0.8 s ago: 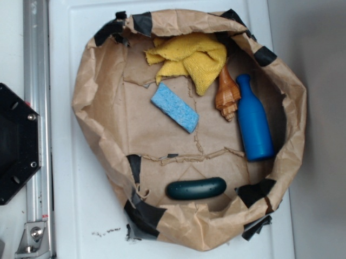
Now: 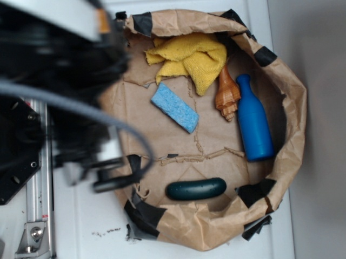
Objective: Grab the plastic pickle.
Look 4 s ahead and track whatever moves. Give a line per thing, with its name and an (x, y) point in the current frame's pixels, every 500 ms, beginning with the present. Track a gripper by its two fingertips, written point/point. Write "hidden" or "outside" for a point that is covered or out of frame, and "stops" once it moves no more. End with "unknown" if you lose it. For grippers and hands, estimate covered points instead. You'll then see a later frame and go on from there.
dark green plastic pickle: (196, 189) (196, 189) hidden hidden hidden (193, 213) hidden hidden hidden
robot's right gripper: (100, 68)/(115, 143) (212, 79)/(220, 133) (229, 137)/(215, 184) (220, 176)/(205, 224) (203, 181)/(188, 231) (204, 179)/(192, 227) (214, 193)/(198, 240) (215, 183)/(206, 219) (213, 156)/(210, 185)

